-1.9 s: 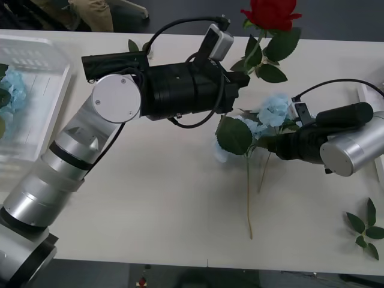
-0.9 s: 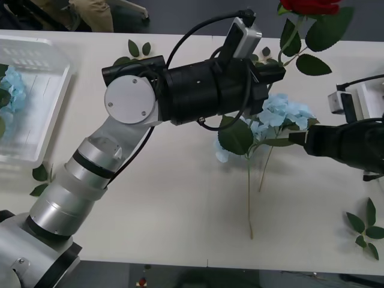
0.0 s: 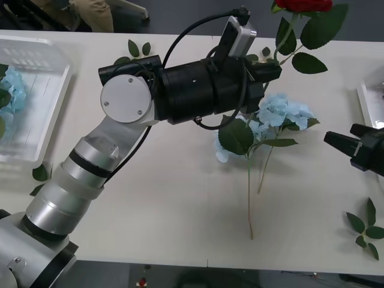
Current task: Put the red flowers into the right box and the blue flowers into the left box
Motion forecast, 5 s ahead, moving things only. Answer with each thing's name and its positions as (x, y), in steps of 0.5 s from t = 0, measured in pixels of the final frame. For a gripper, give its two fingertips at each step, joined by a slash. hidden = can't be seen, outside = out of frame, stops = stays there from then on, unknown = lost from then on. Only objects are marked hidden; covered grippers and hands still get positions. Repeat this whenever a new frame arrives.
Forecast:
red rose: (299, 40) (299, 40) (299, 40) (299, 40) (299, 40) (299, 40) (299, 40) (300, 40) (301, 41) (299, 40) (317, 53)
robot's left gripper: (280, 67)/(279, 67) (280, 67)/(279, 67) (280, 67)/(279, 67) (280, 67)/(279, 67) (280, 67)/(279, 67) (280, 67)/(279, 67) (280, 67)/(279, 67) (280, 67)/(279, 67) (281, 69)/(278, 65) (293, 84)/(268, 51) (292, 86)/(266, 53)
robot's right gripper: (328, 134)/(351, 127) (293, 130)/(313, 114) (256, 121)/(273, 102) (233, 131)/(249, 110) (219, 140)/(236, 119) (229, 131)/(247, 113) (235, 126)/(247, 116) (242, 120)/(242, 119) (239, 119)/(240, 119) (239, 119)/(240, 119) (258, 132)/(258, 131)

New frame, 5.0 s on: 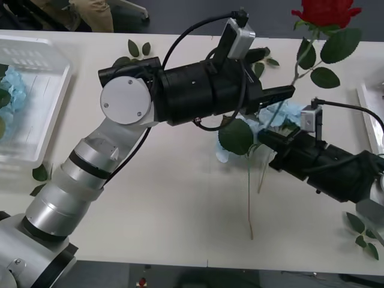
red rose: (317, 53) (373, 67) hidden hidden hidden hidden hidden hidden hidden hidden hidden
robot's left gripper: (292, 86)/(266, 53) (237, 83)/(216, 54) (189, 134)/(178, 103) (176, 151)/(161, 118) (154, 158)/(137, 124) (160, 161)/(143, 128) (181, 159)/(170, 133) (175, 151)/(174, 127) (184, 149)/(182, 125) (191, 142)/(195, 108) (192, 145)/(197, 110)
robot's right gripper: (258, 132)/(258, 131) (324, 136)/(325, 136) outside outside outside outside outside outside (369, 140)/outside (316, 146)/(345, 147) (279, 147)/(306, 149)

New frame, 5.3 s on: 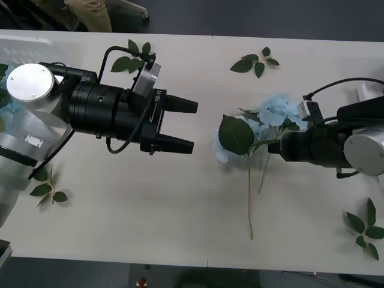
blue hydrangea: (280, 127) (280, 127) (280, 127) (279, 127) (277, 127) (275, 126) (274, 126) (274, 124) (290, 110) (322, 104) (324, 73)
robot's right gripper: (271, 149)/(298, 150) (269, 152)/(297, 152) (268, 146)/(296, 146) (269, 150)/(296, 150) (260, 152)/(286, 153) (261, 144)/(276, 145) (268, 145)/(269, 145) (270, 144)/(270, 144) (293, 128)/(293, 128) (324, 125)/(324, 125) (315, 99)/(315, 99)

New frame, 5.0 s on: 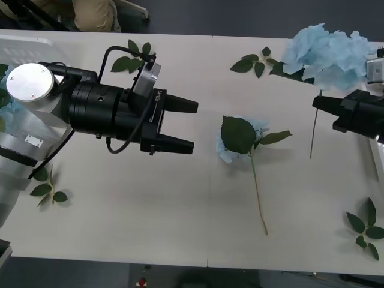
blue hydrangea: (324, 73) (312, 64) (301, 55) (295, 49) (290, 43) (290, 43) (285, 40) (233, 33) (144, 37) (51, 49) (15, 58)
robot's left gripper: (193, 145)/(197, 110) (193, 145)/(197, 110) (190, 145)/(198, 113) (204, 153)/(206, 121) (234, 150)/(232, 122) (243, 130)/(243, 129) (243, 128)/(243, 128) (205, 116)/(205, 116) (99, 107)/(99, 107) outside outside
robot's right gripper: (315, 99)/(315, 99) (308, 86)/(308, 86) (267, 83)/(267, 83) (251, 67)/(251, 67) (251, 67)/(251, 67) (251, 68)/(251, 68) (251, 69)/(250, 67) (255, 82)/(247, 56) (257, 83)/(248, 56) (275, 117)/(271, 102) (289, 126)/(303, 126)

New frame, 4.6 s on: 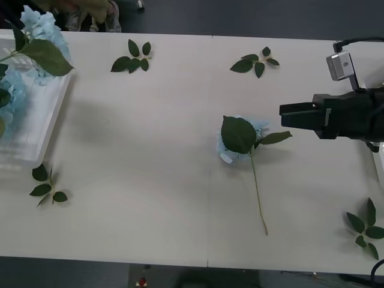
blue hydrangea: (32, 52) (11, 59) (16, 58) (19, 71) (20, 78) (28, 77) stops
blue hydrangea with large leaf: (248, 154) (248, 154) (248, 154) (248, 154) (248, 154) (248, 154) (248, 154) (248, 154) (248, 154) (270, 130) (298, 107)
robot's left gripper: outside outside outside outside outside outside outside outside outside (61, 112)/(37, 85) (102, 151)/(84, 130)
robot's right gripper: (281, 117)/(278, 108) (291, 129)/(308, 128) (280, 150)/(309, 145) (264, 172)/(293, 160) (244, 172)/(272, 160) (239, 174)/(267, 164) (242, 174)/(269, 165) (243, 169)/(253, 166) (251, 164)/(252, 164) (267, 145)/(267, 145) (289, 127)/(289, 127)

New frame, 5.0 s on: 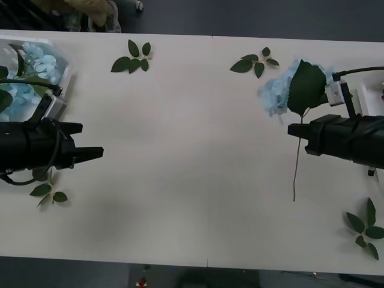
blue hydrangea with large leaf: (298, 107) (289, 64) (253, 35) (225, 31) (220, 32) (221, 32) (220, 33) (220, 32) (204, 36) (166, 38) (122, 35)
robot's left gripper: (102, 151)/(84, 130) (136, 160)/(122, 137) (185, 161)/(171, 135) (209, 147)/(193, 119) (222, 144)/(205, 118) (224, 135)/(212, 119) (222, 127)/(222, 126) (222, 127)/(222, 127) (208, 131)/(208, 131) (163, 134)/(163, 134) (88, 116)/(88, 116)
robot's right gripper: (289, 127)/(289, 127) (274, 91)/(274, 91) (245, 51)/(246, 51) (208, 57)/(208, 57) (207, 57)/(207, 57) (208, 57)/(208, 57) (209, 56)/(209, 56) (213, 55)/(218, 45) (213, 58)/(220, 41) (230, 66)/(234, 47) (290, 96)/(293, 73)

